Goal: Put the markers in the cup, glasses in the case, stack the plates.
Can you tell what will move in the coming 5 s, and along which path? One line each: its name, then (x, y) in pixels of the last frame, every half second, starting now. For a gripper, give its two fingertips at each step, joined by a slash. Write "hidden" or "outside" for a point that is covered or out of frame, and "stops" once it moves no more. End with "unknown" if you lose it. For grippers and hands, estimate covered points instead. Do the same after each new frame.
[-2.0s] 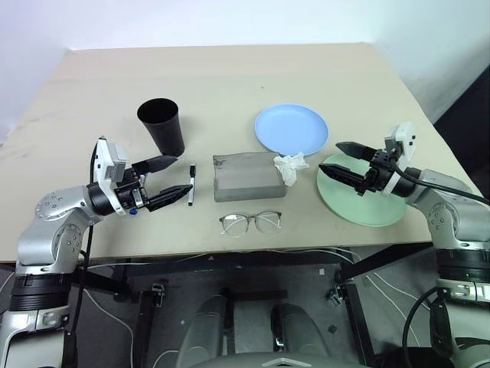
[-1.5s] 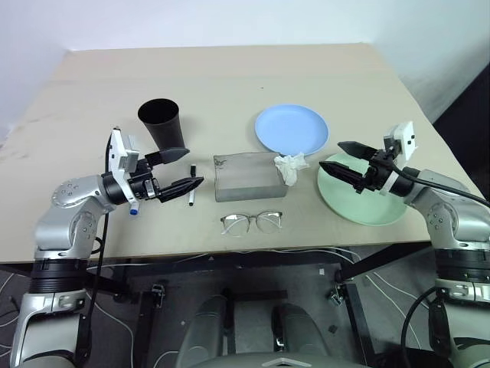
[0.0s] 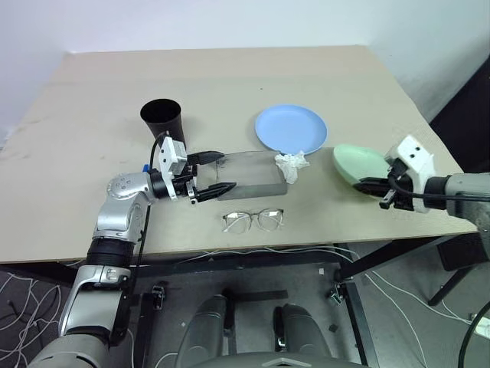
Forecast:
green plate: (371, 170) (337, 98) (304, 116) (290, 120) (282, 123) stops
crumpled white tissue: (291, 165) (287, 164) (288, 165) (285, 164) (284, 164) (285, 164) (283, 164) (286, 165) (287, 159) (286, 128) (283, 130)
left gripper: (225, 155)/(237, 184) (224, 151)/(237, 180) (219, 153)/(234, 182) (215, 156)/(231, 184) (213, 158)/(230, 186) (213, 157)/(230, 185) (211, 154)/(227, 182) (212, 152)/(227, 180) (211, 153)/(227, 180) stops
right gripper: (358, 180)/(353, 186) (325, 118)/(320, 124) (286, 128)/(283, 136) (276, 131)/(272, 140) (270, 131)/(266, 143) (283, 92)/(262, 116) (299, 153)/(281, 168) (289, 158)/(272, 170) (285, 154)/(282, 157) (292, 110)/(289, 113) (291, 119)/(286, 128)

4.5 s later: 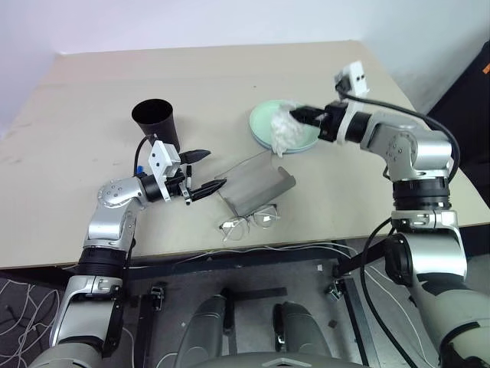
gray glasses case: (254, 182) (254, 182) (254, 182) (253, 182) (255, 182) (256, 182) (253, 180) (249, 177) (245, 177) stops
left gripper: (211, 153)/(227, 180) (208, 153)/(224, 180) (205, 153)/(222, 181) (204, 155)/(222, 182) (214, 166)/(224, 183) (219, 172)/(221, 176) (218, 166)/(220, 169) (215, 162)/(216, 165) (212, 163)/(214, 166) stops
right gripper: (292, 110)/(289, 113) (291, 119)/(286, 128) (289, 127)/(282, 144) (289, 140)/(282, 164) (294, 136)/(282, 158) (299, 136)/(285, 156) (301, 136)/(286, 156) (303, 137)/(288, 157) stops

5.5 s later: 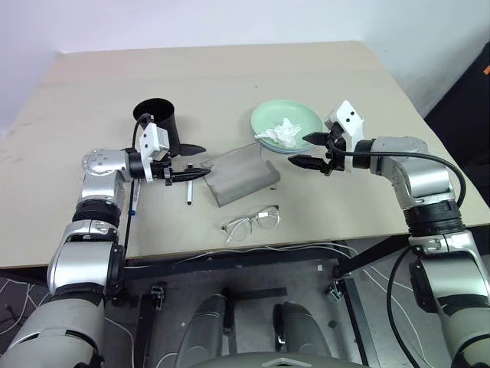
green plate: (287, 124) (284, 124) (282, 122) (275, 121) (272, 119) (264, 119) (256, 118) (247, 116) stops
crumpled white tissue: (282, 133) (279, 132) (276, 131) (270, 129) (267, 128) (259, 127) (251, 127) (243, 125) hidden hidden hidden
gray glasses case: (240, 175) (237, 174) (234, 173) (228, 172) (225, 171) (219, 170) (213, 169) (205, 169) stops
eyeglasses: (252, 224) (249, 224) (248, 223) (243, 222) (242, 221) (240, 218) (238, 215) (229, 192) (210, 166) (200, 158) (198, 162)
blue-capped marker: (136, 190) (134, 191) hidden (125, 193) (123, 193) (117, 195) (111, 196) (103, 199) stops
black-capped marker: (190, 185) (187, 185) (185, 184) (180, 185) (177, 185) (172, 185) (166, 185) (159, 186) stops
left gripper: (206, 149)/(211, 171) (194, 164)/(200, 187) (195, 197)/(199, 221) (196, 198)/(201, 222) (197, 201)/(201, 224) (198, 201)/(202, 225) (198, 202)/(202, 225) (191, 200)/(195, 224) (167, 198)/(175, 219) (153, 199)/(164, 219) (152, 199)/(164, 218)
right gripper: (302, 138)/(287, 159) (268, 161)/(265, 187) (247, 194)/(254, 221) (241, 204)/(251, 229) (236, 209)/(246, 230) (235, 210)/(242, 224) (234, 212)/(238, 218) (226, 189)/(229, 194) (207, 164)/(210, 169) (196, 155)/(198, 160) (196, 160)/(198, 165)

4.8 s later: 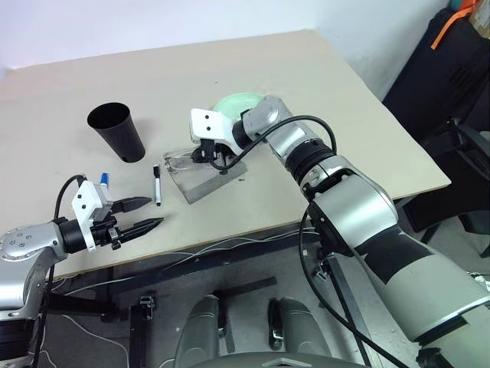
gray glasses case: (204, 169) (204, 169) (204, 169) (205, 169) (207, 169) (208, 169) (211, 170) (215, 172) (218, 173) stops
eyeglasses: (196, 159) (202, 168) (207, 176) (208, 175) (209, 174) (210, 173) (211, 172) (213, 172) (214, 172) hidden hidden
left gripper: (152, 199)/(164, 219) (152, 198)/(165, 218) (152, 198)/(165, 218) (152, 181)/(167, 199) (151, 160)/(167, 174) (161, 148)/(171, 153) (173, 147)/(177, 149) (184, 152)/(187, 154) (187, 159)/(189, 162) (176, 162)/(180, 166) (166, 165)/(170, 169)
right gripper: (191, 156)/(194, 160) (203, 166)/(205, 171) (202, 162)/(208, 177) (203, 142)/(204, 164) (221, 137)/(219, 160) (239, 139)/(235, 159) (250, 142)/(244, 161) (260, 146)/(253, 164) (267, 149)/(258, 166) (264, 148)/(256, 166) (262, 148)/(254, 166)

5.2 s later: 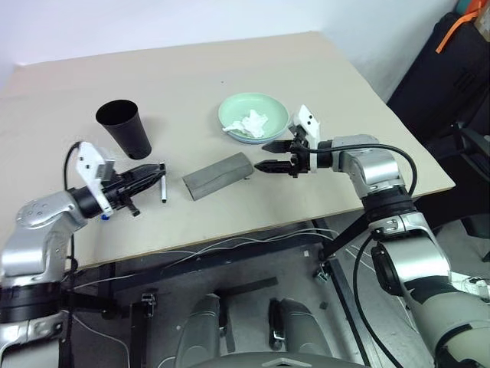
blue-capped marker: (108, 195) (105, 196) (103, 197) (105, 197) (97, 185) (74, 154) (43, 110) (67, 14) (112, 55) (108, 63) (105, 81)
left gripper: (162, 166)/(166, 171) (104, 171)/(131, 179) (83, 182)/(119, 189) (92, 192)/(119, 195) (94, 182)/(105, 183) (71, 155)/(81, 156) (41, 116)/(49, 117) (64, 11)/(73, 12) (108, 52)/(116, 54) (104, 60)/(113, 61) (101, 77)/(109, 78)
right gripper: (261, 148)/(253, 166) (255, 146)/(248, 168) (256, 141)/(247, 164) (261, 141)/(249, 164) (263, 142)/(251, 165) (262, 139)/(250, 163) (262, 133)/(250, 156) (261, 131)/(249, 155) (259, 125)/(247, 149) (267, 114)/(256, 140) (273, 110)/(260, 136)

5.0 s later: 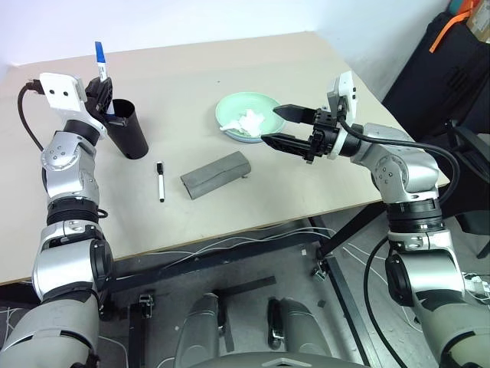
blue-capped marker: (105, 81) hidden hidden hidden hidden (129, 125) (127, 125) (125, 126) hidden hidden (128, 124)
black-capped marker: (161, 182) (161, 182) (161, 182) (161, 182) (161, 182) (161, 182) (160, 182) (160, 182) (164, 125) (152, 69) (110, 44)
left gripper: (101, 77)/(109, 78) (95, 78)/(116, 81) (87, 80)/(123, 84) (91, 96)/(132, 102) (105, 130)/(145, 135) (119, 165)/(157, 169) (135, 175)/(159, 178) (152, 180)/(162, 180) (159, 128)/(167, 128) (149, 71)/(157, 72) (107, 46)/(116, 47)
right gripper: (273, 110)/(260, 136) (274, 111)/(261, 138) (275, 113)/(262, 141) (277, 114)/(264, 141) (280, 114)/(267, 141) (283, 114)/(270, 141) (285, 116)/(273, 142) (288, 118)/(274, 144) (288, 119)/(274, 145) (277, 121)/(266, 147) (272, 132)/(261, 157)

